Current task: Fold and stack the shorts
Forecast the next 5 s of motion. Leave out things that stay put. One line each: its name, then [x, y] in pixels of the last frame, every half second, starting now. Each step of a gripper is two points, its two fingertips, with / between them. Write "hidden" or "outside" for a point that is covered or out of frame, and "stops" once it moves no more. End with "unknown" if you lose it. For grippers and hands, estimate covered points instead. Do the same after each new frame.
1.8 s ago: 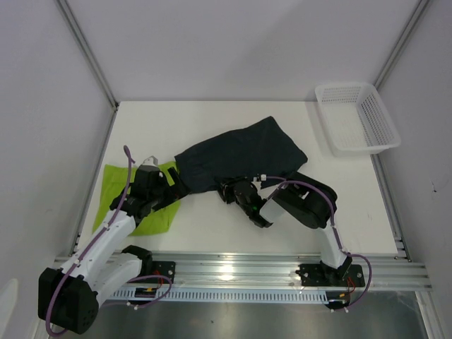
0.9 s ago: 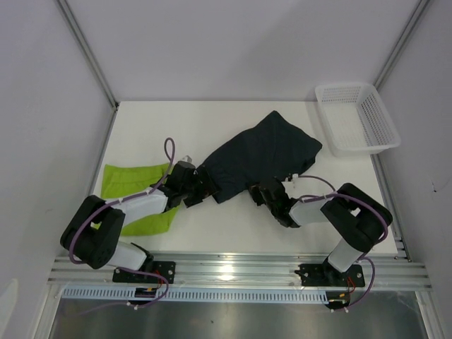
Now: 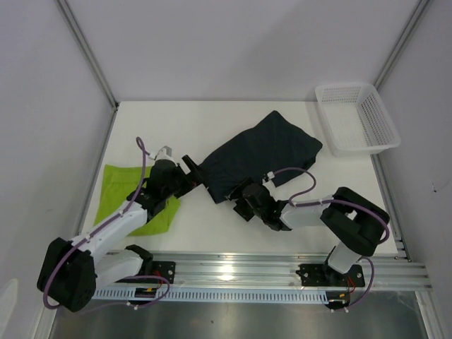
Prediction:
dark navy shorts: [261, 155] [260, 155] [259, 156] [257, 156] [257, 156] [257, 157] [254, 157] [244, 160] [230, 165] [224, 178] [225, 182]
robot's left gripper: [192, 185]/[208, 174] [180, 189]/[197, 178] [182, 194]/[200, 185] [196, 195]/[213, 186] [204, 190]/[218, 179] [211, 185]/[216, 180] [211, 173]/[212, 172] [198, 167]/[200, 167] [194, 148]/[196, 148] [191, 159]/[193, 159] [187, 160]/[189, 160]
robot's right gripper: [223, 193]/[234, 207] [216, 190]/[220, 197] [218, 195]/[219, 195] [216, 193]/[216, 194] [212, 192]/[212, 193] [211, 196]/[211, 198] [217, 182]/[228, 189] [248, 166]/[248, 166] [227, 183]/[227, 183] [215, 195]/[215, 195] [217, 163]/[217, 163]

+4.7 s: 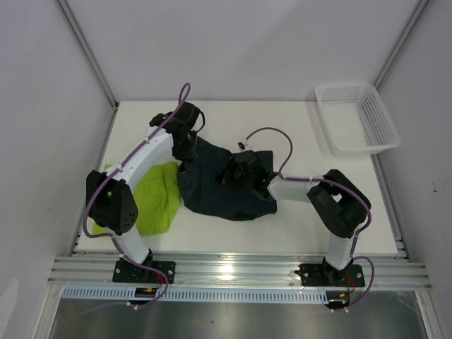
dark navy shorts: [223, 182] [227, 181] [231, 180] [234, 180] [237, 179] [237, 179] [228, 188] [222, 195] [227, 197] [232, 198] [232, 198]
robot's left gripper: [188, 161]/[189, 161] [188, 160]/[189, 161] [205, 161]/[206, 161] [211, 164]/[212, 165] [214, 161]/[216, 162] [219, 162]/[220, 163] [210, 168]/[212, 169] [210, 170]/[211, 171] [220, 173]/[221, 174] [218, 174]/[220, 175] [214, 170]/[216, 171]
robot's right gripper: [216, 178]/[216, 178] [214, 159]/[214, 159] [210, 158]/[210, 158] [220, 152]/[221, 153] [262, 141]/[264, 142] [254, 180]/[255, 180] [227, 195]/[227, 195] [237, 197]/[239, 197] [254, 185]/[256, 186] [244, 179]/[244, 179] [232, 168]/[232, 168]

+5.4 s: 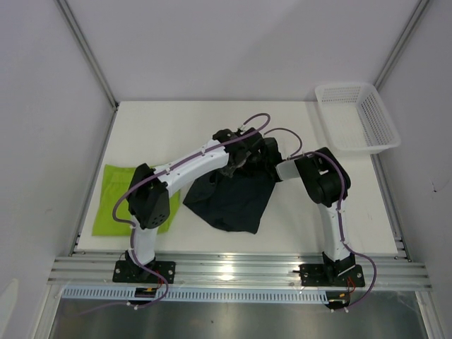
dark navy shorts: [232, 198] [235, 197] [237, 196] [237, 196] [238, 196] [239, 195] [242, 193] [245, 192] stops
robot's left gripper: [215, 169]/[216, 170] [221, 171]/[223, 172] [228, 178]/[230, 179] [229, 177]/[230, 178] [230, 179]/[231, 180] [234, 182]/[236, 183] [241, 186]/[244, 187] [247, 182]/[269, 190] [227, 154]/[251, 156] [226, 163]/[247, 168] [232, 158]/[251, 164]
robot's right gripper: [229, 169]/[229, 169] [229, 169]/[229, 169] [236, 162]/[238, 165] [263, 157]/[265, 158] [268, 181]/[268, 181] [264, 173]/[264, 173] [263, 168]/[263, 168] [266, 168]/[266, 168] [275, 164]/[284, 172] [262, 175]/[273, 184] [256, 181]/[266, 188]

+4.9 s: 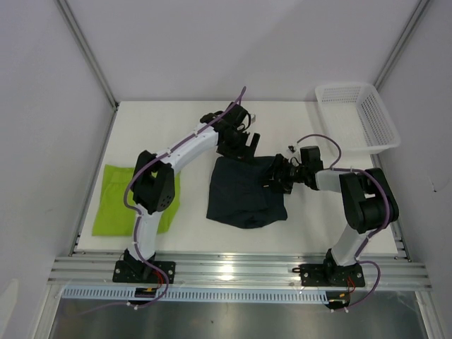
dark navy shorts: [246, 192] [246, 192] [244, 192] [245, 195] [247, 197] [250, 195] [256, 192] [262, 187] [265, 185] stops
robot's left gripper: [232, 157]/[251, 163] [237, 169]/[250, 173] [242, 166]/[250, 167] [244, 152]/[251, 152] [244, 171]/[251, 172] [244, 169]/[250, 170] [245, 169]/[250, 170] [245, 169]/[250, 170] [245, 169]/[250, 170] [245, 169]/[250, 170] [232, 167]/[240, 167]
robot's right gripper: [258, 180]/[268, 188] [252, 186]/[259, 190] [249, 188]/[249, 188] [245, 186]/[245, 186] [248, 190]/[248, 190] [252, 183]/[252, 183] [262, 177]/[262, 177] [271, 177]/[271, 177] [265, 166]/[265, 166] [269, 171]/[282, 168] [274, 147]/[294, 147]

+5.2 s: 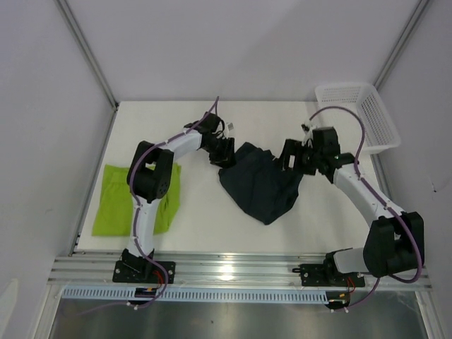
dark navy shorts: [261, 183] [253, 187] [245, 191] [240, 192] [240, 192] [240, 190] [239, 188] [239, 188] [239, 188] [237, 189] [235, 189]
robot's left gripper: [228, 168]/[236, 168] [218, 183]/[227, 181] [208, 191]/[219, 188] [191, 178]/[210, 173] [227, 179]/[234, 178] [228, 189]/[228, 189] [212, 172]/[230, 171] [195, 188]/[215, 184] [202, 185]/[220, 181] [203, 184]/[220, 180] [214, 185]/[214, 185]
robot's right gripper: [275, 166]/[292, 169] [267, 196]/[280, 202] [273, 194]/[282, 197] [261, 191]/[270, 194] [246, 190]/[246, 190] [251, 185]/[251, 185] [252, 169]/[266, 175] [270, 179]/[288, 183] [261, 183]/[277, 188] [256, 188]/[265, 190] [256, 191]/[258, 191]

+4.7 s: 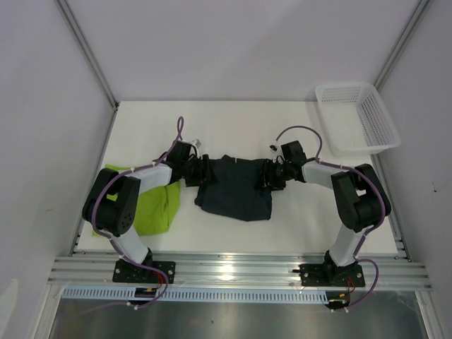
dark navy shorts: [235, 189] [235, 189] [220, 180] [214, 179] [217, 188] [225, 199] [232, 207] [232, 207] [232, 206] [230, 206] [221, 201]
robot's left gripper: [204, 184]/[217, 181] [215, 184]/[215, 184] [207, 175]/[207, 175] [186, 156]/[186, 156] [191, 180]/[191, 180] [205, 197]/[205, 197] [200, 202]/[220, 200] [199, 202]/[218, 200] [209, 199]/[224, 198] [218, 198]/[218, 198] [206, 193]/[206, 193]
robot's right gripper: [255, 188]/[262, 190] [255, 192]/[255, 192] [245, 183]/[245, 183] [217, 164]/[217, 164] [233, 181]/[233, 181] [252, 199]/[252, 199] [247, 203]/[265, 206] [245, 204]/[263, 206] [246, 204]/[257, 205] [247, 204]/[247, 204] [237, 194]/[237, 194]

